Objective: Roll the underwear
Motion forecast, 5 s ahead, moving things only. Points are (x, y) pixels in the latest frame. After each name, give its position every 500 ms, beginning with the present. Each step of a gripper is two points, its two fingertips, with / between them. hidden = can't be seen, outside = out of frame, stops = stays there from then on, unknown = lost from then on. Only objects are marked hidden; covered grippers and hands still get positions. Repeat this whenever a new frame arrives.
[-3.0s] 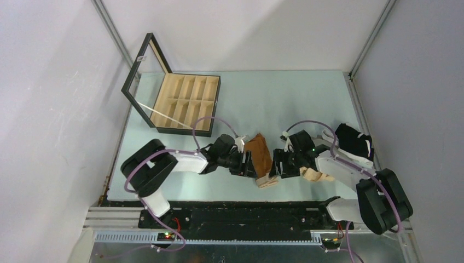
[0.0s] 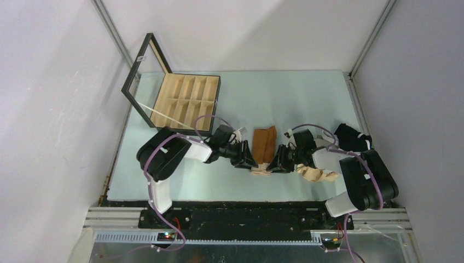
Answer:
brown underwear with beige waistband: (264, 150) (265, 149) (265, 141) (264, 143) (264, 143) (265, 143) (265, 143) (266, 144) (265, 153) (268, 161) (269, 161)
robot's left gripper: (254, 168)/(258, 166) (258, 165)/(258, 165) (258, 155)/(258, 155) (258, 158)/(258, 158) (258, 158)/(258, 158) (259, 159)/(259, 159) (261, 159)/(261, 159) (254, 162)/(262, 155) (234, 146)/(243, 141) (220, 140)/(231, 142) (236, 150)/(247, 154)
robot's right gripper: (267, 169)/(270, 170) (266, 164)/(273, 167) (263, 176)/(267, 159) (257, 173)/(259, 157) (256, 170)/(257, 156) (258, 171)/(258, 158) (261, 165)/(261, 154) (263, 158)/(263, 158) (266, 172)/(266, 172) (267, 177)/(267, 177) (266, 177)/(266, 177)

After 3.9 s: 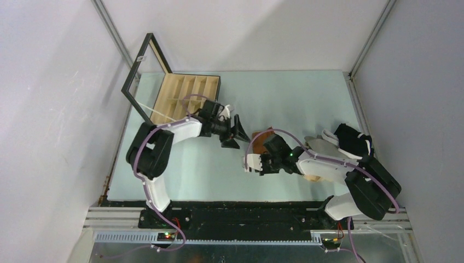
brown underwear with beige waistband: (265, 150) (268, 159) (269, 161) (270, 160) (273, 159) (276, 158) stops
robot's left gripper: (241, 147)/(250, 142) (224, 142)/(235, 142) (229, 145)/(240, 148) (248, 169)/(256, 170) (258, 171)/(264, 171) (262, 174)/(262, 174) (266, 168)/(266, 168) (268, 168)/(268, 168) (269, 169)/(269, 169) (268, 168)/(270, 169) (252, 159)/(256, 171)
robot's right gripper: (263, 168)/(263, 167) (267, 178)/(267, 178) (266, 177)/(266, 177) (266, 176)/(266, 176) (266, 176)/(266, 176) (266, 177)/(267, 176) (281, 129)/(295, 121) (280, 168)/(292, 172) (279, 169)/(288, 172) (284, 170)/(284, 171) (284, 170)/(284, 170)

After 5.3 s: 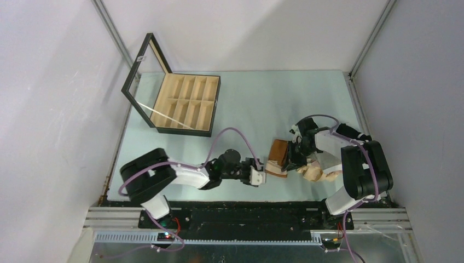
brown underwear with beige waistband: (279, 158) (279, 158) (279, 158) (280, 159) (278, 161) (279, 169) (281, 169) (277, 169) (265, 165) (256, 158) (258, 159)
robot's left gripper: (264, 164)/(263, 176) (271, 173)/(267, 180) (273, 166)/(269, 173) (271, 168)/(271, 168) (261, 168)/(261, 168) (264, 182)/(264, 182) (271, 186)/(271, 186) (272, 186)/(272, 186) (257, 177)/(257, 177) (248, 171)/(248, 171) (255, 173)/(255, 173)
robot's right gripper: (284, 170)/(284, 170) (284, 170)/(284, 170) (284, 170)/(284, 170) (284, 170)/(285, 170) (289, 140)/(298, 135) (284, 180)/(286, 168) (282, 195)/(280, 182) (279, 187)/(278, 184) (262, 176)/(262, 176) (254, 168)/(254, 168) (262, 173)/(262, 173)

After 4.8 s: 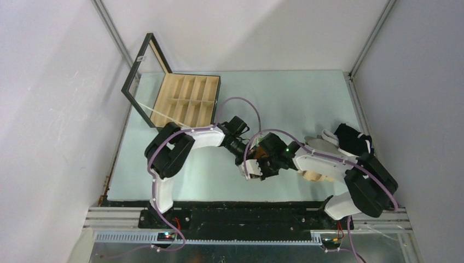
robot's left gripper: (254, 174)/(254, 174) (257, 168)/(257, 168) (246, 159)/(248, 158) (241, 147)/(246, 153) (250, 161)/(249, 174) (254, 167)/(251, 177) (255, 161)/(254, 167) (258, 167)/(258, 167) (261, 167)/(261, 167) (256, 171)/(256, 171) (253, 173)/(253, 173)
robot's right gripper: (261, 174)/(261, 174) (264, 169)/(264, 169) (256, 160)/(256, 160) (261, 162)/(261, 162) (261, 163)/(261, 163) (261, 163)/(261, 163) (261, 163)/(261, 163) (255, 159)/(265, 155) (287, 141)/(297, 126) (273, 185)/(270, 167) (263, 175)/(261, 168)

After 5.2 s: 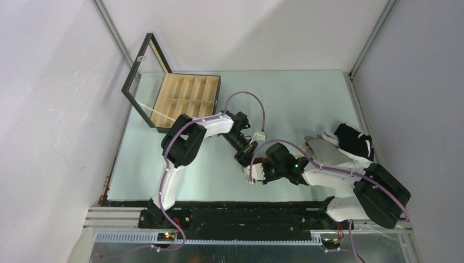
brown underwear with beige waistband: (256, 166) (255, 166) (255, 166) (256, 165) (258, 164) (260, 164) (261, 165) (260, 161) (259, 161) (258, 161) (254, 157)
robot's left gripper: (252, 172)/(252, 172) (238, 159)/(241, 164) (237, 159)/(238, 171) (252, 165)/(248, 177) (257, 162)/(255, 167) (257, 163)/(257, 163) (255, 167)/(255, 167) (258, 166)/(258, 166) (259, 165)/(259, 165) (258, 164)/(258, 164) (253, 158)/(253, 161)
robot's right gripper: (262, 172)/(262, 171) (258, 168)/(258, 167) (261, 169)/(261, 168) (261, 169)/(262, 169) (263, 169)/(264, 169) (262, 163)/(272, 162) (287, 134)/(303, 119) (288, 185)/(290, 166) (271, 177)/(269, 160) (262, 171)/(260, 156) (258, 160)/(258, 158)

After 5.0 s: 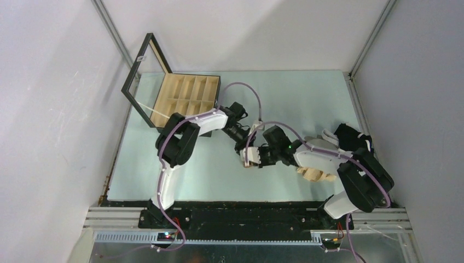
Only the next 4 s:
brown underwear with beige waistband: (254, 158) (259, 127) (262, 101) (258, 92) (255, 92) (253, 91) (251, 90) (243, 94) (216, 94)
robot's left gripper: (253, 158)/(253, 162) (234, 103)/(241, 105) (244, 96)/(250, 95) (254, 100)/(258, 99) (252, 95)/(255, 94) (251, 92)/(252, 92) (250, 91)/(250, 91) (248, 97)/(248, 97) (213, 85)/(213, 85)
robot's right gripper: (259, 160)/(258, 158) (263, 131)/(264, 129) (261, 103)/(263, 103) (257, 95)/(258, 95) (253, 94)/(254, 94) (252, 94)/(253, 94) (250, 93)/(251, 93) (258, 101)/(268, 101) (288, 113)/(301, 116)

